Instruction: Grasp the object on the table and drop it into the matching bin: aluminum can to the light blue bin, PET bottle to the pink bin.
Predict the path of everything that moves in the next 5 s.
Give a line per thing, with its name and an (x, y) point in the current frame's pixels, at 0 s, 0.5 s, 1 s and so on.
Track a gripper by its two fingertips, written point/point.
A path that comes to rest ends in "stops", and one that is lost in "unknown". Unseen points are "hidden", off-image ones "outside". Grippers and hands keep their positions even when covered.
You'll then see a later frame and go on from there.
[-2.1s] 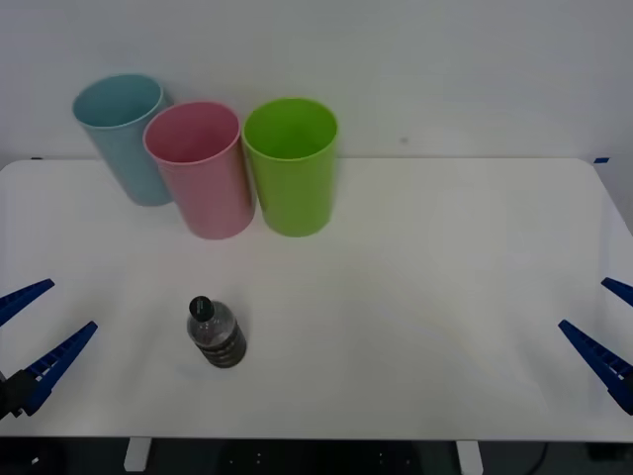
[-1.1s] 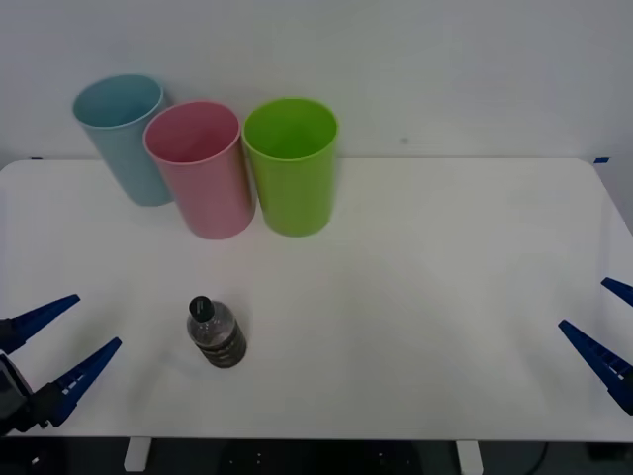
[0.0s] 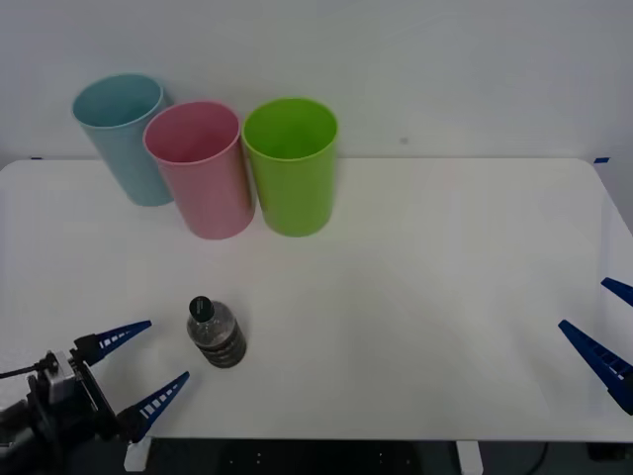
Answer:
PET bottle with black cap: (218, 332) (218, 332) (218, 332) (218, 332) (218, 332) (212, 331) (200, 329) (166, 308) (124, 266) (88, 219) (75, 166)
robot's left gripper: (184, 370)/(149, 324) (206, 364)/(169, 319) (225, 355)/(188, 312) (243, 347)/(204, 305) (248, 342)/(210, 302) (230, 325)/(220, 315) (216, 320)/(208, 312) (185, 300)/(176, 293) (145, 255)/(135, 251) (112, 207)/(103, 204) (91, 156)/(81, 154)

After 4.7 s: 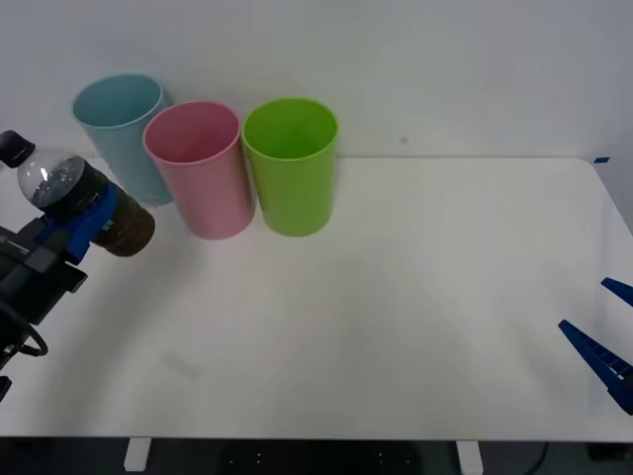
PET bottle with black cap: (79, 197) (72, 139) (85, 91) (126, 66) (158, 55) (174, 58) (201, 131) hidden hidden hidden hidden
robot's left gripper: (104, 185)/(95, 183) (85, 123)/(74, 121) (107, 82)/(96, 81) (147, 52)/(136, 51) (180, 45)/(169, 43) (186, 47)/(176, 44) (204, 48)/(155, 40) (181, 71)/(132, 64) (133, 118)/(84, 107) (92, 171)/(43, 151) (60, 236)/(11, 202)

